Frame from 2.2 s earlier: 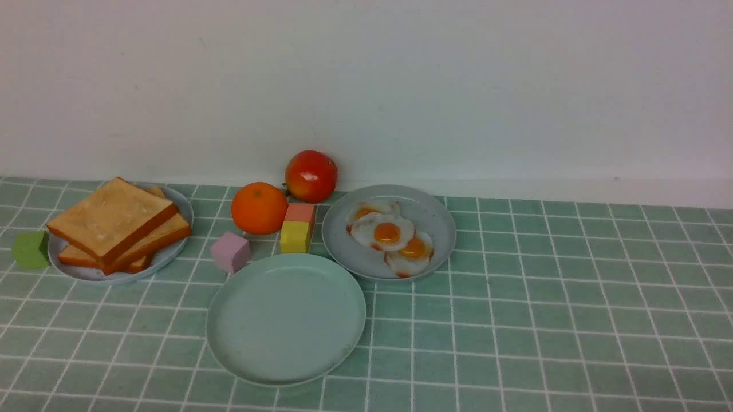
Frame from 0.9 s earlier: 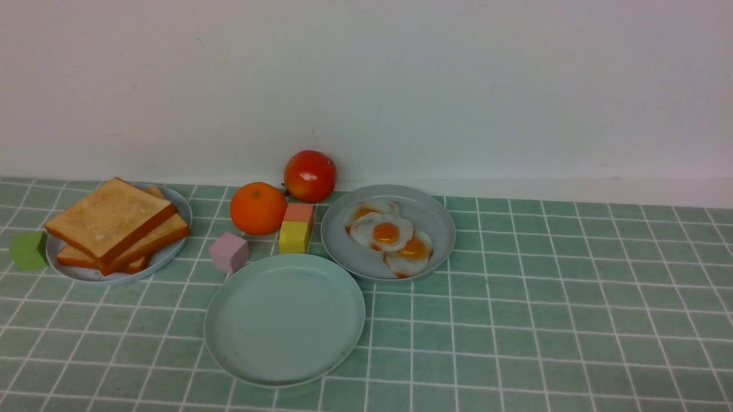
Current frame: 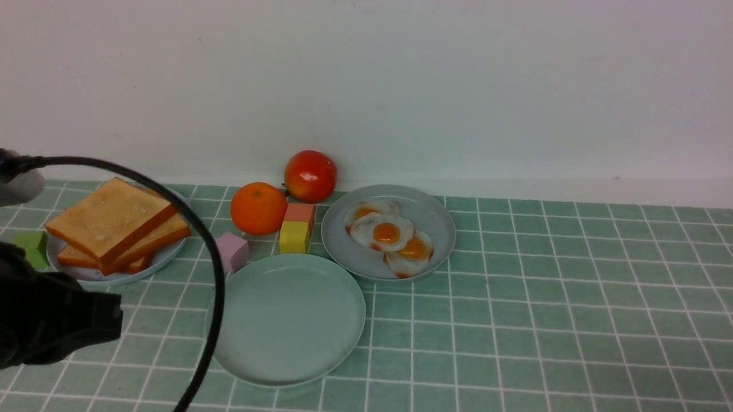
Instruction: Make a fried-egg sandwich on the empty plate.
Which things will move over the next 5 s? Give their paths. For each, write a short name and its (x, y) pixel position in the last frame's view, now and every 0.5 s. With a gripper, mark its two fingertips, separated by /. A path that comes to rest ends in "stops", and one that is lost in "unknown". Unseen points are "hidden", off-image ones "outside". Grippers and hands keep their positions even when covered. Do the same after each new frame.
toast slice: (112, 219) (112, 219) (112, 221) (111, 223) (126, 233) (253, 293) (287, 317) stops
robot's left gripper: (110, 325)/(113, 324) (131, 267)/(131, 267) (115, 205)/(132, 209) (126, 226)/(154, 237) (135, 203)/(139, 204) (301, 296)/(305, 299) (311, 270)/(348, 299) (162, 286)/(162, 286) (8, 343)/(8, 343) (8, 350)/(8, 350) (10, 352)/(10, 352)
robot's right gripper: outside outside outside outside outside outside (723, 304)/outside (507, 229)/(530, 224) (407, 220)/(431, 219) (391, 206)/(419, 214) (384, 216)/(411, 223)

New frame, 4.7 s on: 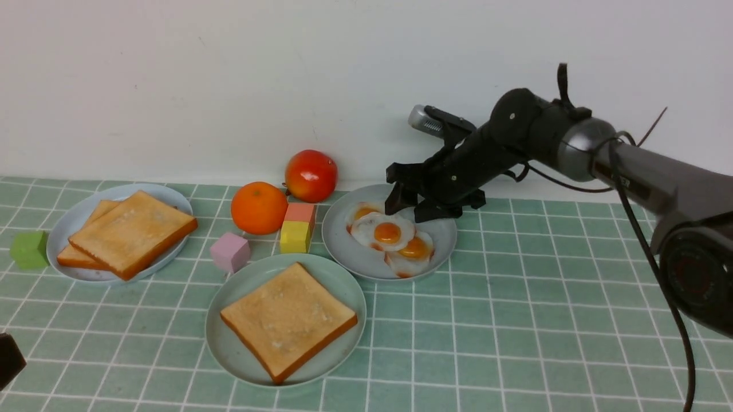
fried egg: (383, 232) (381, 233) (377, 227) (372, 221) (352, 230) (270, 299) (279, 310) (284, 317) stops
robot's left gripper: (8, 351)/(8, 351) (10, 352)/(10, 352) (10, 352)/(10, 352) (8, 351)/(9, 351) outside outside outside (98, 404)/(104, 404) (143, 257)/(143, 257) (135, 227)/(159, 238) (137, 232)/(165, 251)
robot's right gripper: (386, 209)/(414, 217) (382, 219)/(409, 226) (390, 226)/(401, 229) (386, 216)/(390, 217) (363, 190)/(368, 191) (285, 268)/(290, 269) (301, 289)/(317, 294) (454, 182)/(480, 177) outside outside outside

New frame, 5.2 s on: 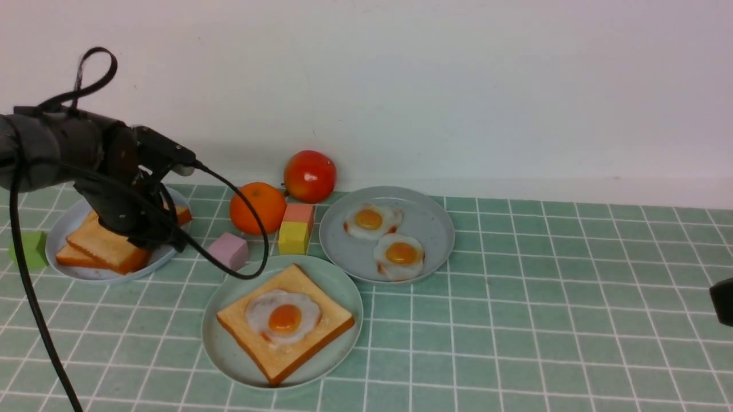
toast slice: (127, 232) (220, 253) (280, 298) (283, 312) stops
robot's left gripper: (144, 236)/(156, 244) (237, 235)/(245, 241) (295, 298)/(301, 306) (299, 320)/(316, 341) (292, 237)/(297, 240) (176, 344)/(176, 344) (149, 354)/(149, 354) (149, 354)/(149, 354) (148, 356)/(149, 356) (150, 358)/(151, 360) (30, 355)/(30, 355)
robot's right gripper: (720, 301)/(722, 300) (717, 302)/(720, 301) outside outside outside outside outside outside outside stops

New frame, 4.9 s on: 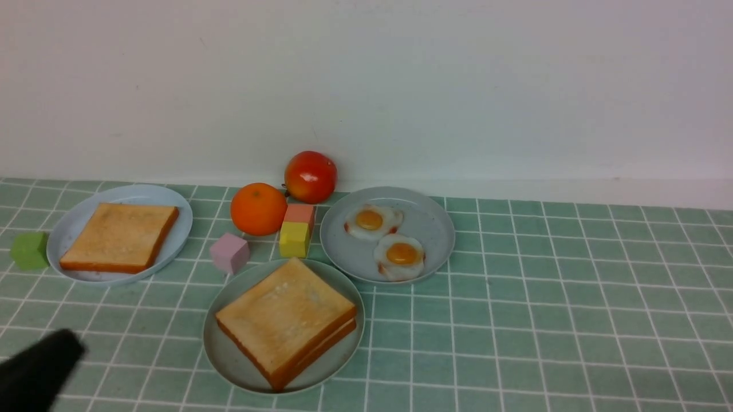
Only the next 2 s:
robot's left gripper: (83, 345)/(83, 345) outside stops

